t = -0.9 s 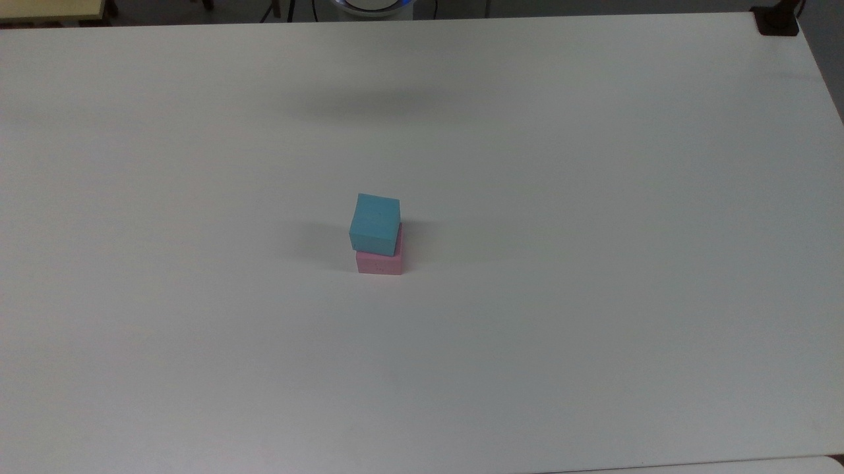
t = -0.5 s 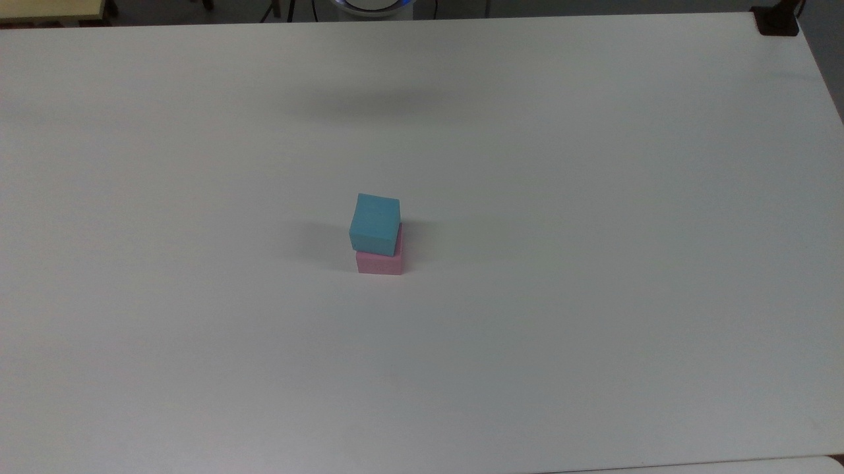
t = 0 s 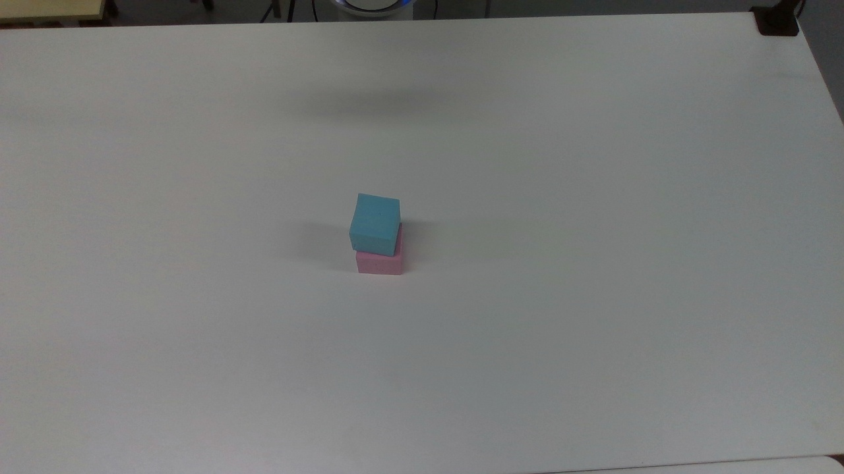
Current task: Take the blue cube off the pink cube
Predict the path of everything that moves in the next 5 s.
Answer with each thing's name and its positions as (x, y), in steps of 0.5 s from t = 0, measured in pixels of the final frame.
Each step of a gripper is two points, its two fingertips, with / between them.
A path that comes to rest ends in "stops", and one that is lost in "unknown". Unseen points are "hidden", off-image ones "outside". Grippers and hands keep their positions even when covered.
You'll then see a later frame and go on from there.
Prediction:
blue cube: (376, 224) (376, 224) (376, 224) (376, 224) (376, 224) (375, 224) (370, 229) (348, 261) (327, 292) (319, 307) (320, 308)
gripper: (199, 1)/(274, 15) (200, 2)/(275, 16) (232, 62)/(304, 62) (306, 146)/(372, 153) (338, 189)/(399, 201) (345, 198)/(404, 210) (354, 205)/(392, 214) (329, 220)/(368, 229) (301, 276)/(341, 282) (297, 286)/(341, 292) (278, 278)/(341, 288)

